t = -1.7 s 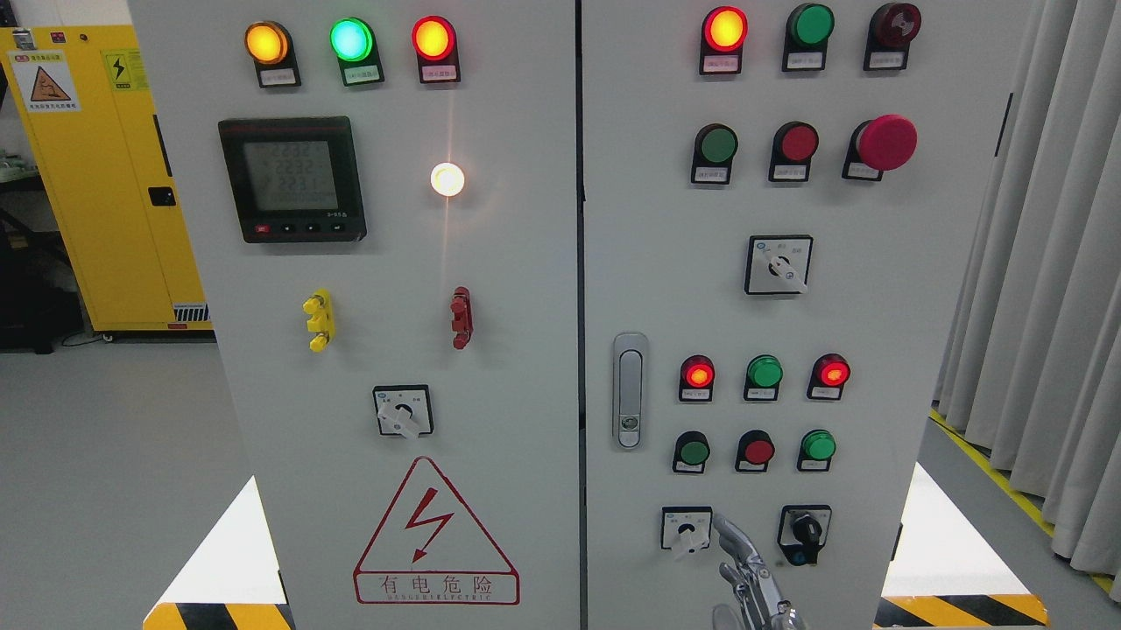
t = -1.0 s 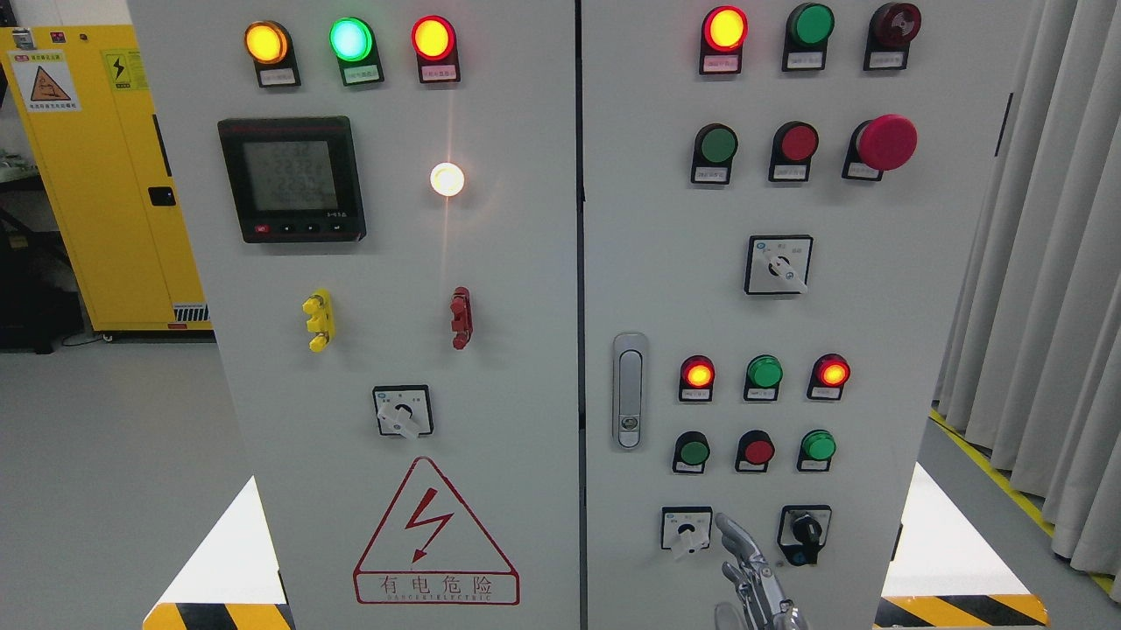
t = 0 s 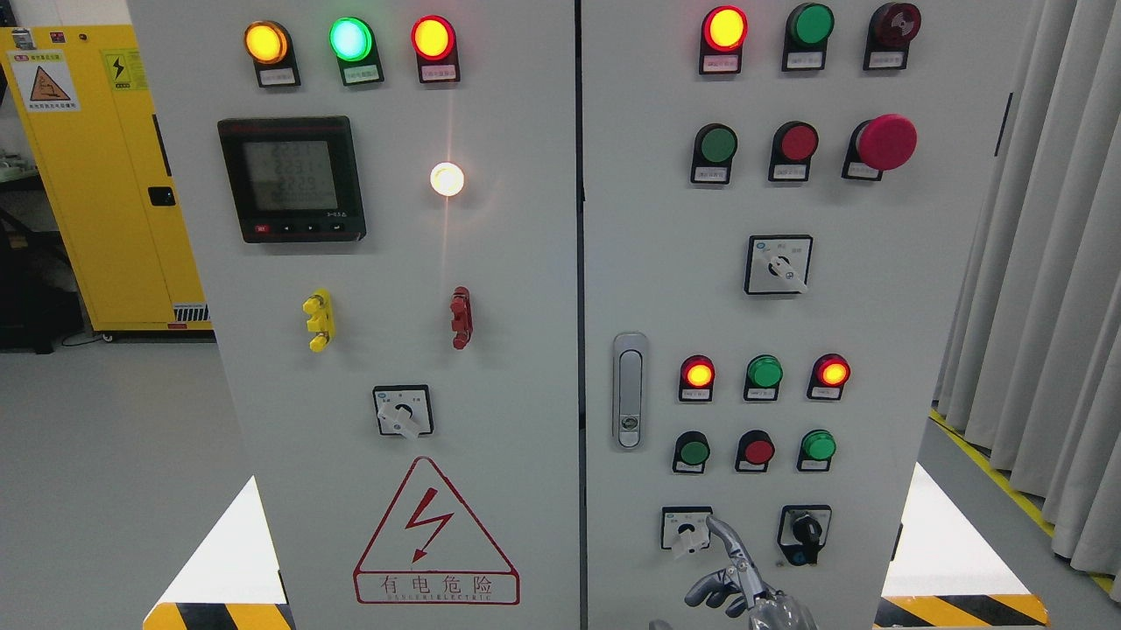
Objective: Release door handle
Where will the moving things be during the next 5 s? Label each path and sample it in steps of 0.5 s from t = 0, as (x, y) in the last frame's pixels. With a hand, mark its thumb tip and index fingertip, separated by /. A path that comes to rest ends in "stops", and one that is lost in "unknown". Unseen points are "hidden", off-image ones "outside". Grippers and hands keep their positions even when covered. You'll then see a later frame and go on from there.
five-fingered robot hand: (655, 623)/(708, 518) (633, 596)/(681, 486) (612, 568)/(657, 455) (600, 550)/(641, 440) (594, 535)/(632, 428) stops

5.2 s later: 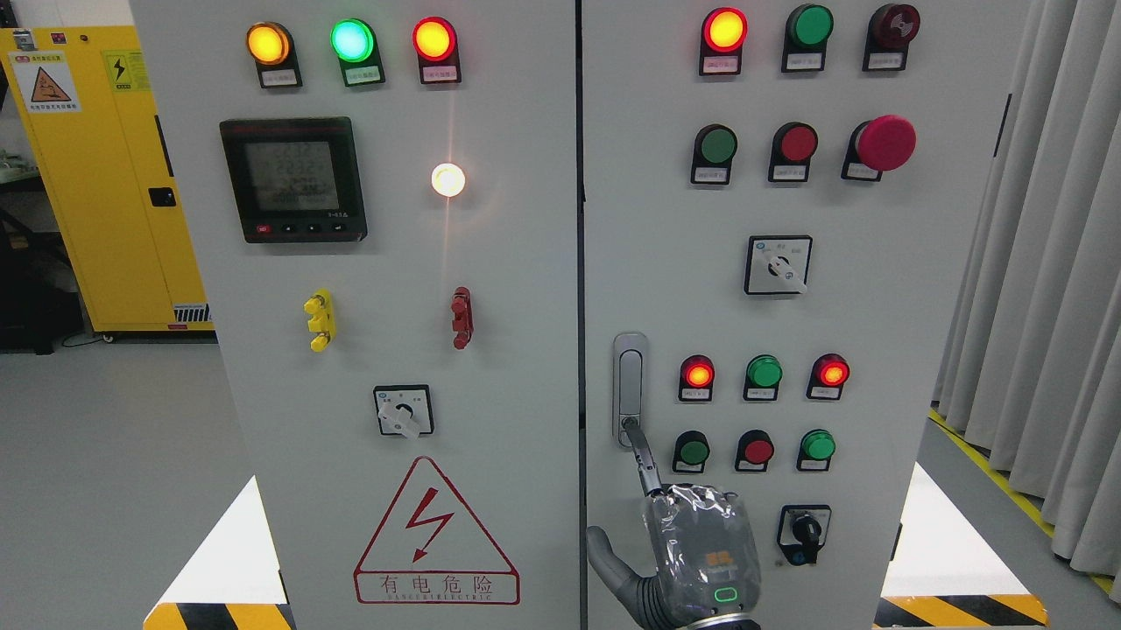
five-fingered robot hand: (592, 529)/(629, 420) (594, 534)/(629, 423) (594, 535)/(629, 426) (594, 539)/(631, 434) (597, 533)/(632, 431) (606, 519)/(637, 452) (617, 502)/(642, 479) (617, 480)/(651, 481) (608, 454)/(661, 465) (605, 431)/(667, 450) (610, 415)/(666, 437)

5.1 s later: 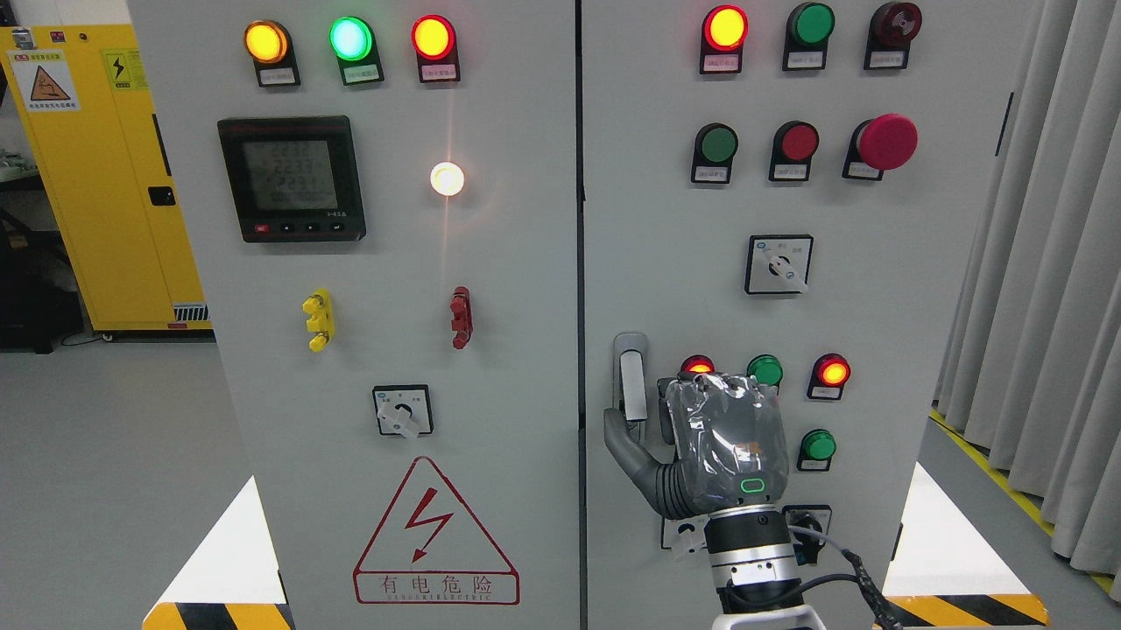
five-fingered robot hand: (611, 411)/(666, 434) (615, 410)/(666, 436) (619, 408)/(667, 437) (624, 406)/(667, 439) (630, 406)/(671, 440) (631, 406)/(676, 439) (631, 406)/(680, 439) (631, 406)/(685, 440) (633, 406)/(690, 438) stops

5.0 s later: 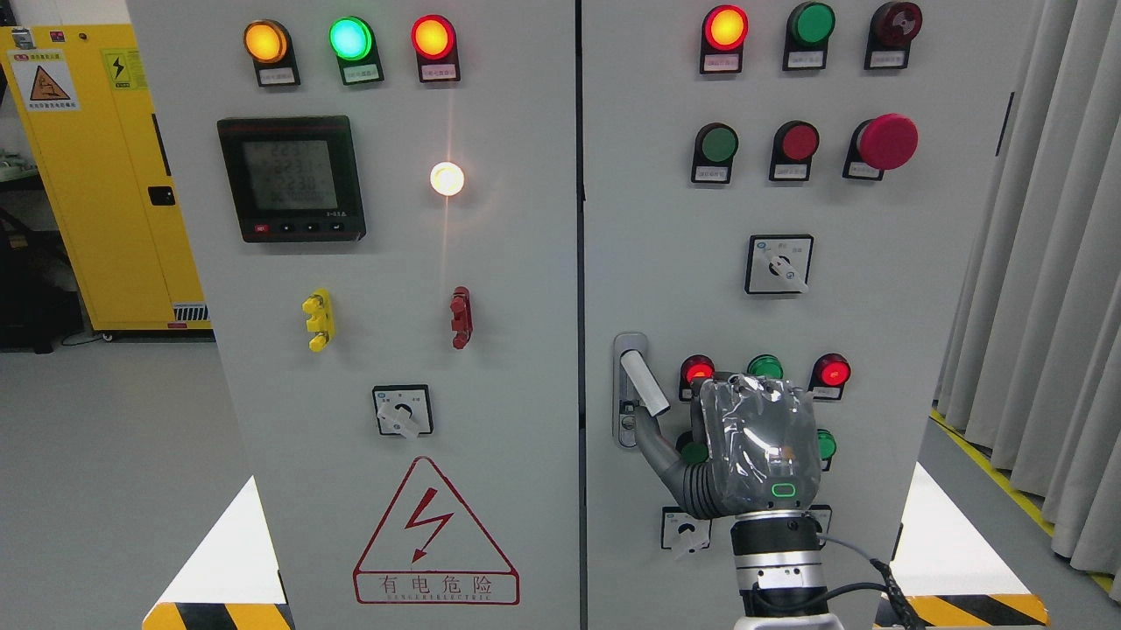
five-fingered robot hand: (639, 408)/(697, 436) (643, 407)/(699, 435) (647, 406)/(702, 434) (652, 404)/(705, 432) (658, 402)/(709, 430) (660, 400)/(711, 428) (663, 399)/(713, 427) (666, 397)/(716, 425) (669, 396)/(719, 423) (673, 392)/(721, 420) (675, 388)/(723, 416)

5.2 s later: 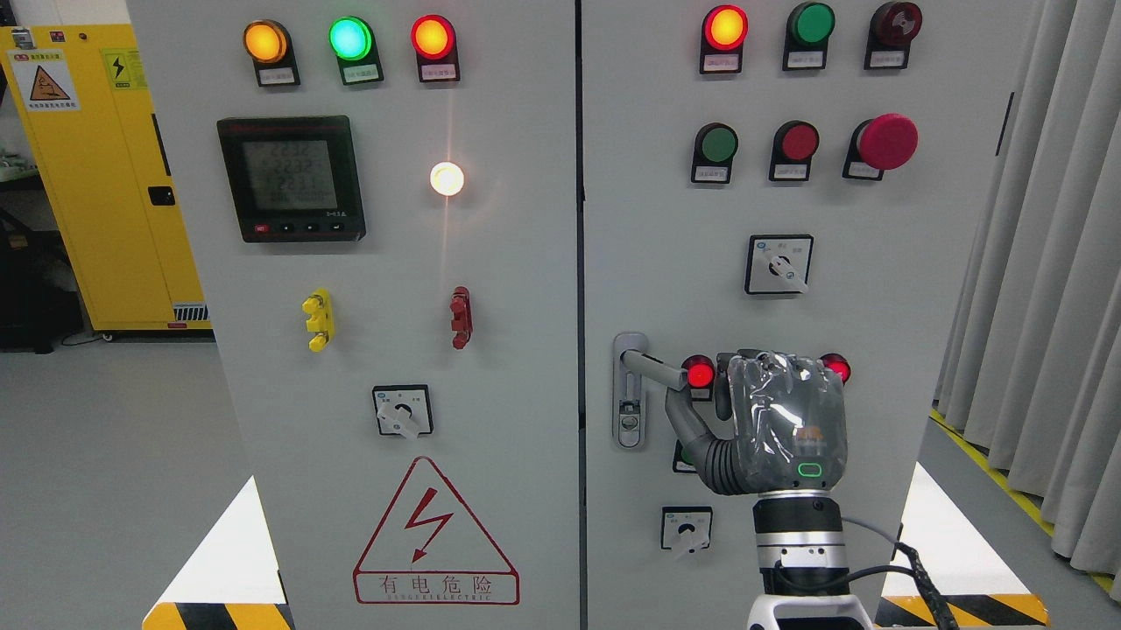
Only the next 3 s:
five-fingered robot hand: (676, 387)/(723, 415) (676, 387)/(723, 415) (680, 406)/(725, 443) (702, 443)/(736, 455) (721, 467)/(752, 435) (728, 466)/(775, 381) (730, 460)/(786, 364)

